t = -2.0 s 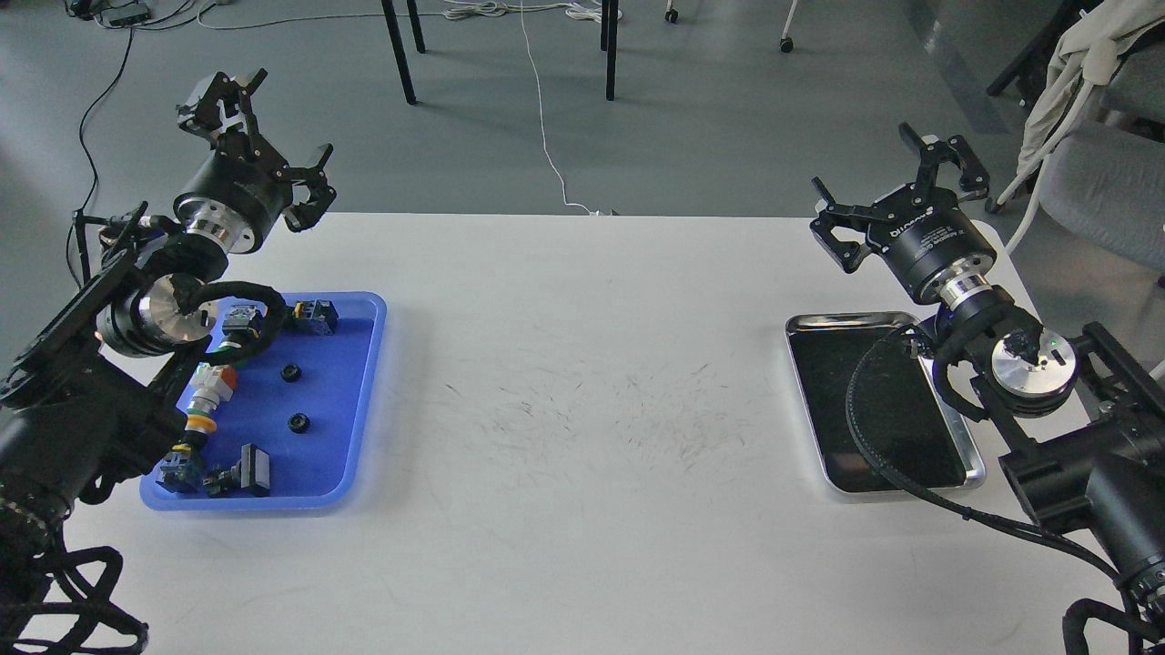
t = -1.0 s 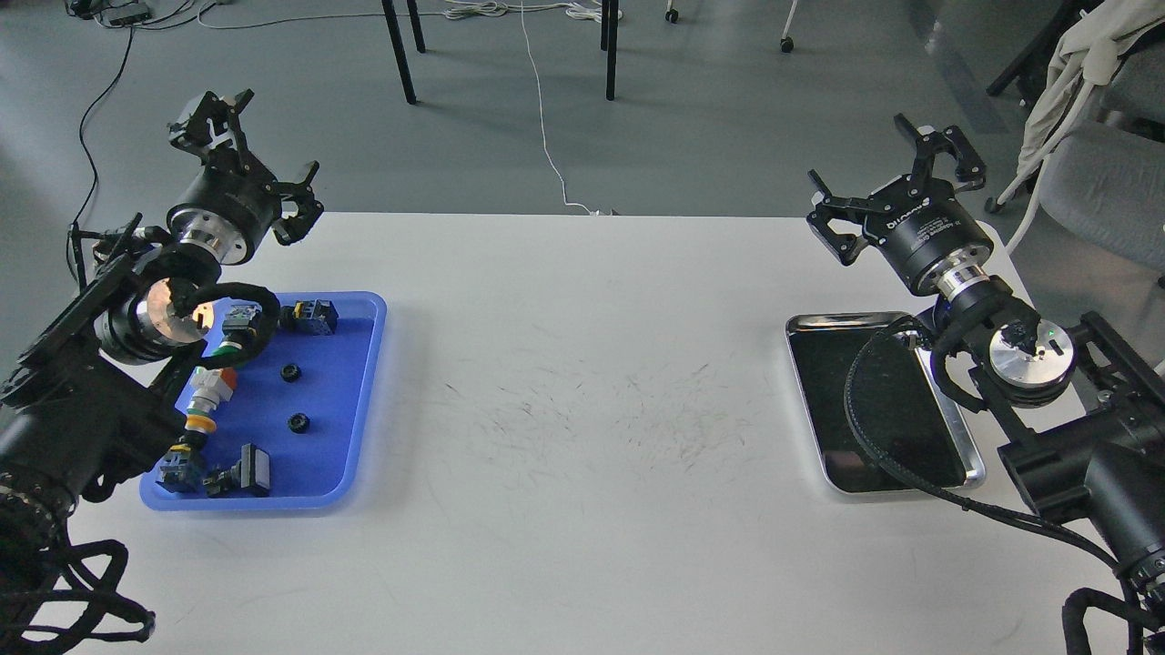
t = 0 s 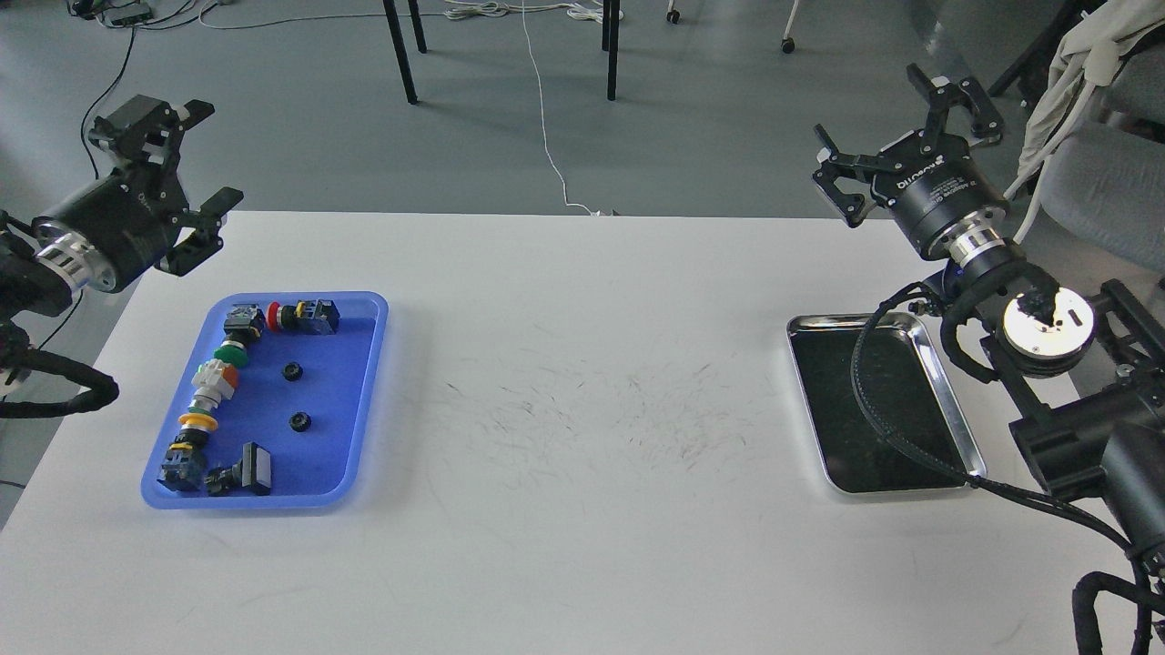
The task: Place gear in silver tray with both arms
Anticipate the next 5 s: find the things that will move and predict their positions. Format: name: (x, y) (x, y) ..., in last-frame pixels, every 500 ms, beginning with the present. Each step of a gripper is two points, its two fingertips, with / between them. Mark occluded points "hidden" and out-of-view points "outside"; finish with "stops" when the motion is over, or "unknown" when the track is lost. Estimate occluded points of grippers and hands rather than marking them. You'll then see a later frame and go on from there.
robot's left gripper: (196, 119)/(222, 198) (247, 226)/(211, 273) (326, 350)/(263, 336) (333, 370)/(270, 350) (318, 375)/(260, 362) (314, 385)/(274, 374) (315, 394)/(285, 384) (300, 377)/(292, 375) (283, 243)/(275, 239) (548, 269)/(541, 265) (669, 351)/(662, 346)
robot's right gripper: (917, 66)/(830, 121) (913, 76)/(829, 130) (917, 81)/(833, 137) (940, 52)/(851, 109) (945, 49)/(855, 107) (940, 45)/(850, 104) (941, 43)/(850, 102) (940, 41)/(849, 101) (940, 41)/(849, 101) (956, 42)/(865, 103) (960, 56)/(870, 116)

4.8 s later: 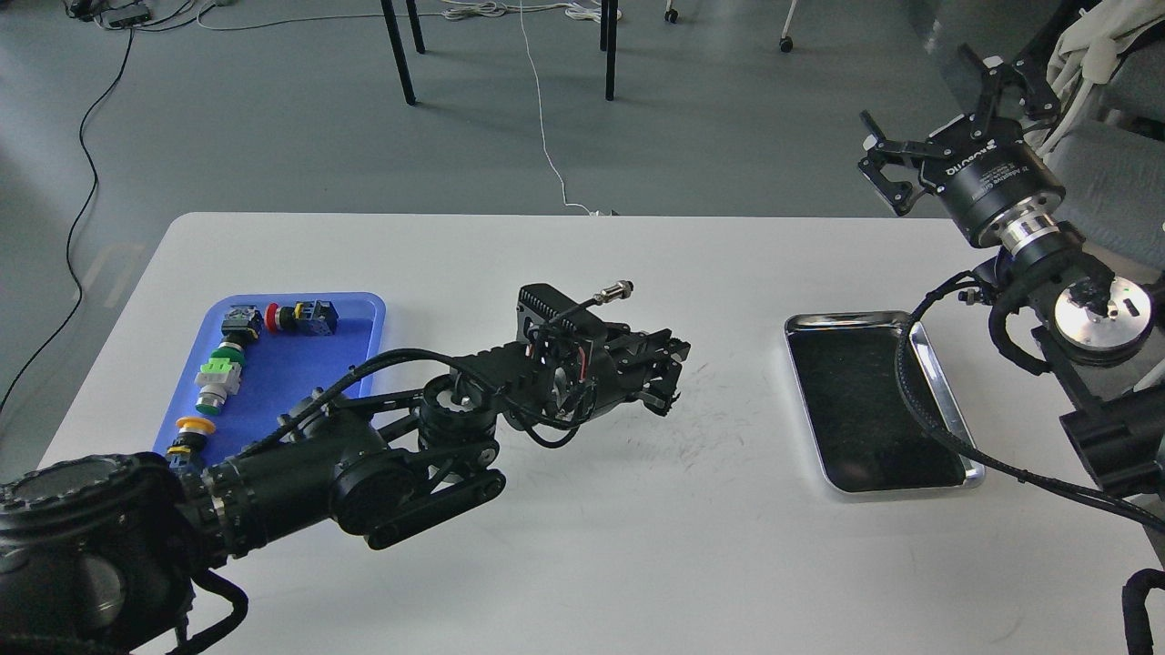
robot's left gripper: (688, 351)/(680, 346) (647, 352)/(639, 347) (659, 397)/(650, 392) (689, 424)/(670, 411) (702, 436)/(653, 407) (722, 196)/(664, 222) (410, 34)/(419, 113) (312, 79)/(334, 154) (303, 84)/(327, 158) stops
robot's right gripper: (960, 51)/(869, 111) (959, 71)/(871, 129) (958, 73)/(869, 131) (952, 80)/(864, 138) (952, 88)/(865, 143) (940, 85)/(857, 143) (787, 10)/(750, 106) (596, 303)/(663, 325) (620, 409)/(692, 410) (644, 423)/(713, 423) (661, 432)/(722, 432)

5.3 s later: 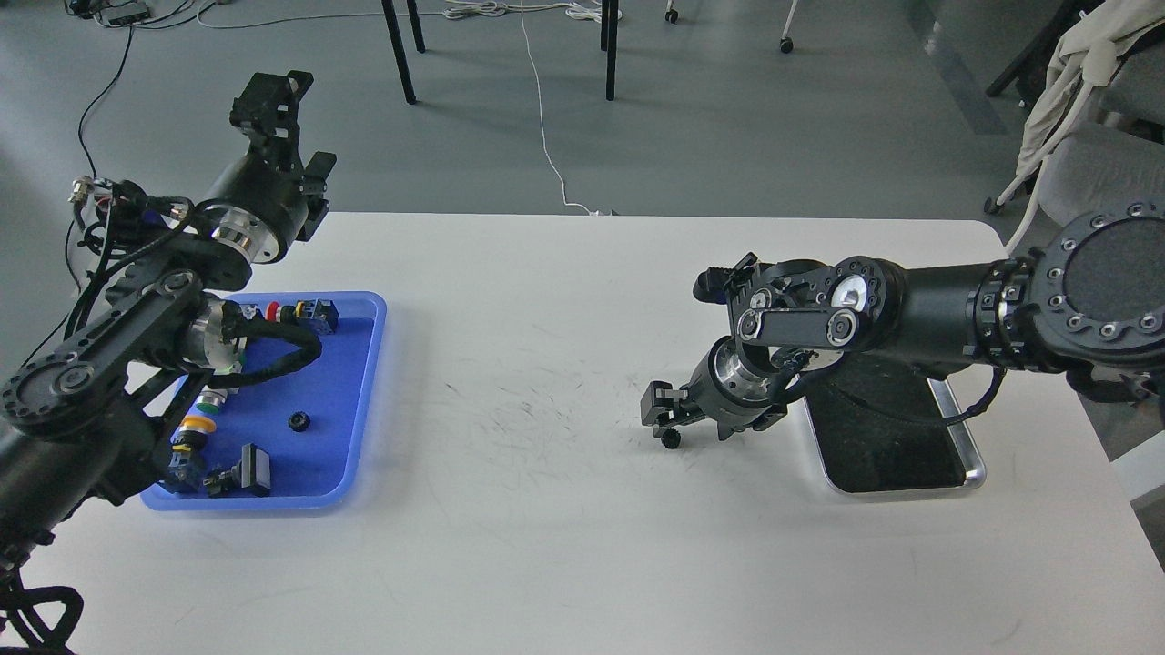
small black gear: (670, 438) (670, 438) (670, 438) (673, 438) (659, 399) hidden hidden hidden hidden hidden hidden
robot's left gripper: (298, 77)/(324, 151) (300, 72)/(326, 146) (298, 71)/(324, 145) (299, 69)/(325, 144) (297, 68)/(324, 142) (287, 67)/(315, 142) (265, 71)/(291, 146) (280, 84)/(305, 157) stops
robot's right gripper: (658, 426)/(718, 430) (629, 426)/(688, 437) (643, 433)/(690, 441) (676, 435)/(685, 436) (655, 388)/(656, 388) (514, 267)/(515, 268) (477, 307)/(478, 308) (821, 246)/(822, 246) (909, 333)/(910, 334) (883, 358)/(888, 360) (833, 351)/(885, 373)

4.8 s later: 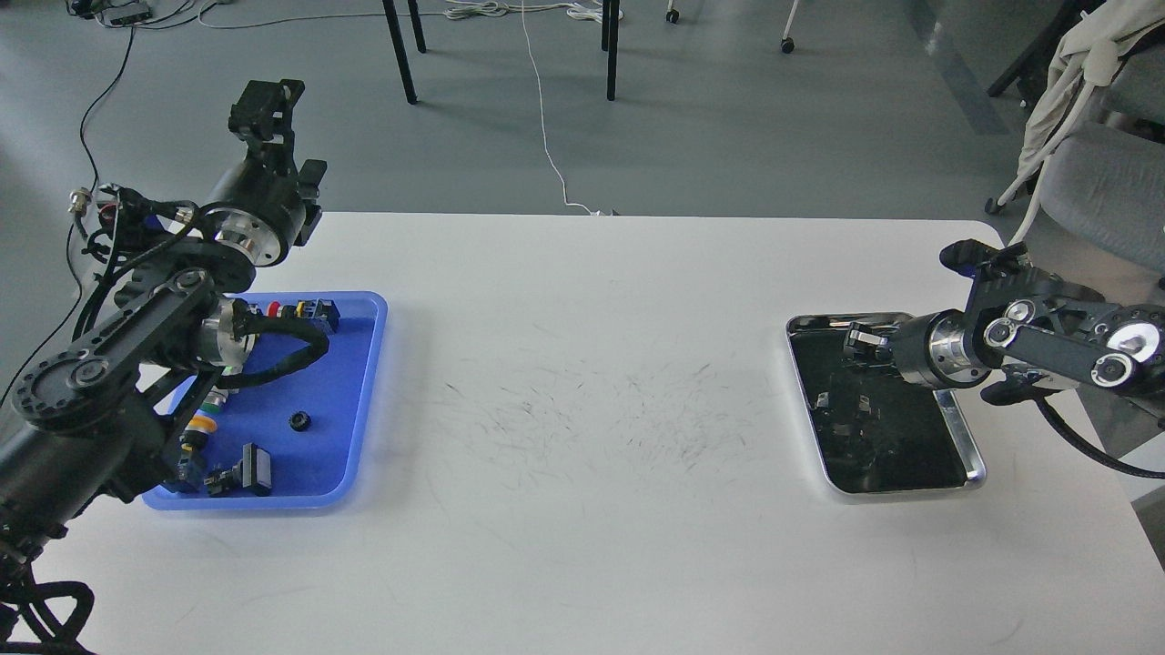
robot's left gripper: (289, 85)/(314, 158) (280, 84)/(305, 157) (208, 53)/(223, 132) (245, 241)/(190, 274) (321, 386)/(256, 361) (330, 428)/(272, 403) (317, 425)/(283, 411) (295, 420)/(292, 419) (319, 337)/(316, 336) (592, 368)/(589, 366) (666, 403)/(662, 401)
robot's right gripper: (847, 357)/(865, 364) (824, 322)/(883, 353) (859, 28)/(851, 117) (990, 131)/(910, 189) (972, 192)/(894, 241) (967, 191)/(889, 240) (961, 196)/(885, 246) (956, 191)/(879, 241) (961, 182)/(883, 232) (970, 181)/(892, 232) (977, 169)/(898, 220)

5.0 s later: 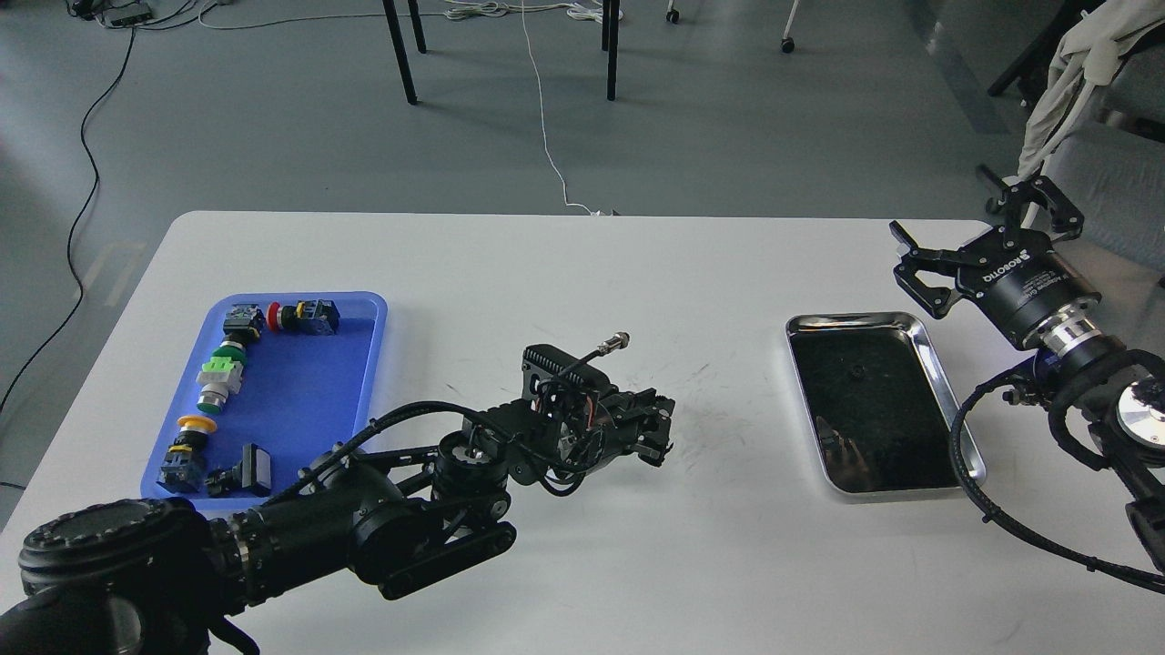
robot's left gripper: (666, 404)/(662, 401) (689, 435)/(649, 410) (705, 404)/(642, 379) (555, 175)/(521, 224) (337, 122)/(352, 195) (310, 120)/(330, 193) (313, 121)/(333, 193) (312, 120)/(332, 192) (311, 118)/(331, 190) stops
robot's right gripper: (977, 169)/(898, 220) (972, 171)/(892, 223) (939, 145)/(864, 207) (729, 162)/(727, 246) (605, 356)/(669, 386) (619, 444)/(690, 444) (620, 416)/(687, 416) (639, 412)/(699, 412) (649, 411)/(705, 413) (629, 410)/(685, 417) (639, 412)/(682, 417)

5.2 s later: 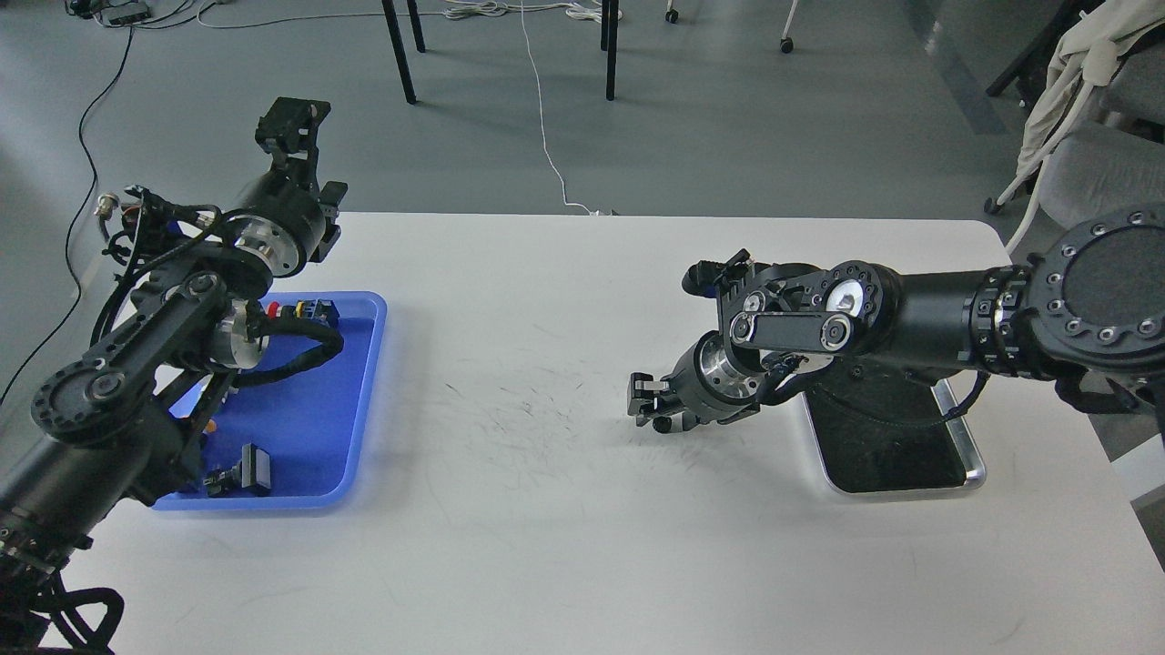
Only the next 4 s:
small black gear: (663, 424) (660, 415) (644, 378) hidden hidden hidden (881, 426) stops
robot's left gripper: (316, 107)/(336, 180) (318, 103)/(338, 176) (315, 100)/(335, 174) (319, 101)/(338, 175) (321, 106)/(338, 179) (318, 106)/(335, 179) (312, 104)/(329, 178) (286, 127)/(311, 199) (287, 129)/(325, 197)
robot's right gripper: (643, 416)/(681, 421) (667, 421)/(671, 421) (612, 351)/(613, 351) (792, 315)/(793, 316) (867, 418)/(868, 418) (862, 413)/(917, 434) (825, 287)/(876, 331) (944, 21)/(876, 103) (920, 168)/(844, 218)

